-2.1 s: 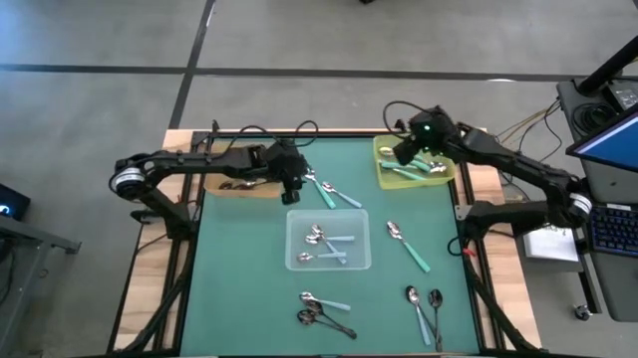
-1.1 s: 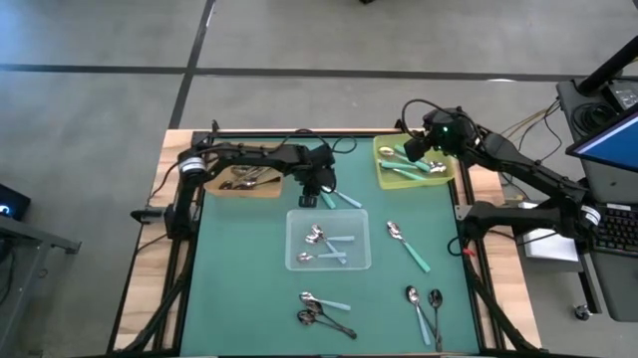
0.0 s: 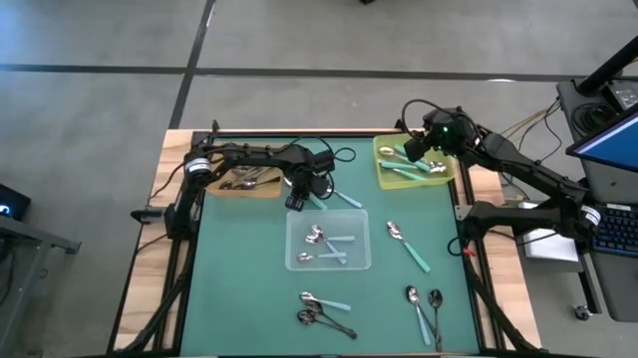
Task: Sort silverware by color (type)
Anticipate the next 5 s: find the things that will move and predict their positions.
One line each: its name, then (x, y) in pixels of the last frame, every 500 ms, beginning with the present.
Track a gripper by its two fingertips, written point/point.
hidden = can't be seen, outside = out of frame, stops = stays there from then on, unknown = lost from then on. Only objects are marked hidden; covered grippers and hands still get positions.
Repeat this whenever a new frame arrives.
green-handled spoon: (305, 193) (314, 189) (353, 176) (363, 165) (373, 154) (374, 152) (374, 151) (387, 146) (405, 151) (402, 167) (401, 169)
robot's left gripper: (307, 193)/(305, 197) (318, 188)/(317, 189) (355, 179)/(355, 180) (379, 151)/(380, 152) (374, 154)/(375, 155) (377, 153)/(378, 154) (375, 151)/(376, 152) (375, 153)/(377, 156) (377, 162)/(380, 168) (360, 201)/(358, 205) (343, 188)/(342, 196)
robot's right gripper: (415, 132)/(423, 127) (415, 132)/(423, 127) (411, 125)/(419, 120) (397, 142)/(403, 137) (375, 149)/(379, 146) (367, 143)/(371, 141) (366, 143)/(367, 142) (375, 133)/(376, 132) (412, 137)/(413, 136) (419, 143)/(426, 137) (419, 141)/(426, 136)

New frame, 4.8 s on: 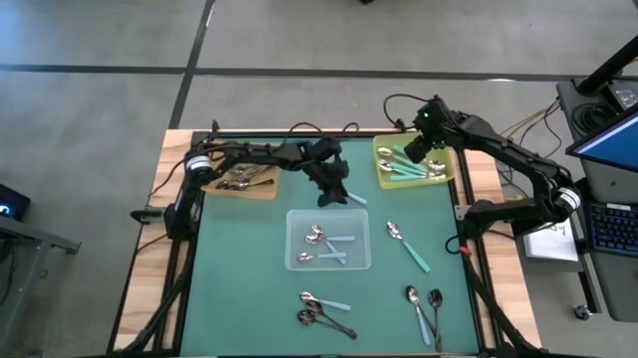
blue-handled spoon: (345, 193) (345, 193) (345, 193) (345, 194) (340, 192) (330, 204) (321, 224) (324, 230) stops
robot's left gripper: (348, 197)/(347, 203) (348, 189)/(346, 196) (352, 193)/(351, 200) (349, 196)/(349, 199) (348, 196)/(348, 197) (338, 199)/(338, 200) (323, 224)/(323, 226) (326, 226)/(326, 231) (343, 223)/(341, 232) (345, 230)/(344, 238) (329, 241)/(328, 251)

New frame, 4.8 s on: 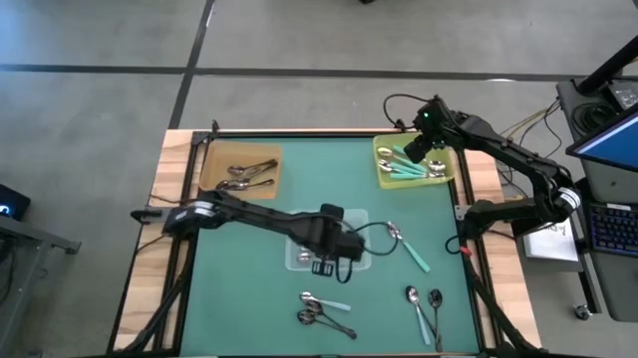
blue-handled spoon: (324, 302) (324, 302) (324, 302) (324, 302) (324, 302) (325, 300) hidden hidden (315, 255) stops
robot's left gripper: (334, 236)/(333, 245) (326, 265)/(324, 277) (329, 300)/(326, 312) (337, 302)/(336, 313) (336, 299)/(336, 309) (338, 300)/(338, 302) (338, 250)/(338, 252) (337, 243)/(339, 255) (326, 302)/(325, 314) (332, 314)/(331, 325) (337, 308)/(336, 317)

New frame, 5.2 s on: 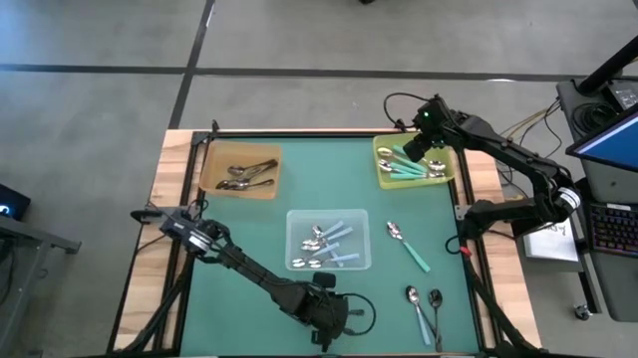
dark metal spoon: (334, 312) (335, 310) (323, 288) (291, 234) (259, 181) (249, 162) stops
robot's left gripper: (337, 306)/(337, 312) (336, 310)/(336, 311) (334, 301)/(334, 302) (286, 234)/(286, 234) (251, 174)/(251, 174) (245, 153)/(247, 155) (268, 177)/(271, 184) (302, 264)/(302, 273) (315, 304)/(314, 315) (322, 317)/(320, 327) (319, 320)/(319, 320)

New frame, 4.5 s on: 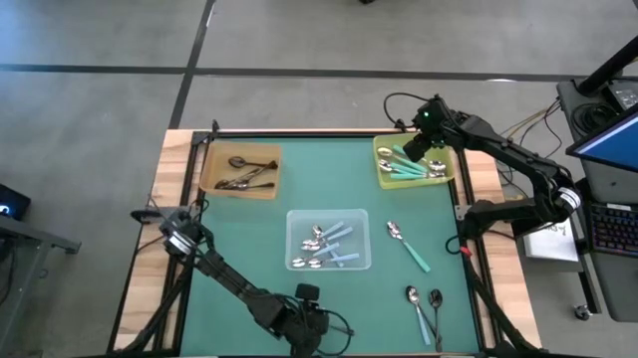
dark metal spoon: (324, 323) (321, 319) (304, 288) (267, 215) (248, 171) (249, 164) stops
robot's left gripper: (322, 317)/(320, 327) (319, 320)/(319, 320) (308, 291)/(308, 291) (268, 217)/(268, 217) (247, 169)/(248, 169) (263, 166)/(267, 173) (270, 180)/(275, 186) stops
robot's right gripper: (418, 139)/(424, 135) (418, 139)/(424, 135) (418, 139)/(424, 135) (418, 139)/(424, 135) (418, 139)/(424, 135) (418, 139)/(424, 135) (418, 139)/(424, 135) (418, 139)/(424, 134) (418, 137)/(424, 134) (421, 142)/(428, 139) (412, 168)/(417, 166)

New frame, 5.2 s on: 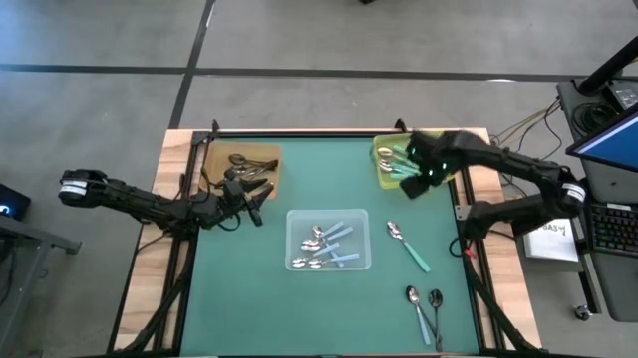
green-handled spoon: (408, 247) (408, 247) (408, 247) (409, 246) (408, 227) (415, 172) (416, 163) stops
robot's right gripper: (417, 190)/(422, 186) (413, 229)/(418, 225) (404, 245)/(410, 242) (407, 249)/(411, 245) (402, 232)/(402, 231) (416, 161)/(417, 159) (421, 163)/(427, 156) (413, 217)/(419, 211) (419, 274)/(425, 269) (435, 312)/(441, 309) (435, 319)/(441, 316)

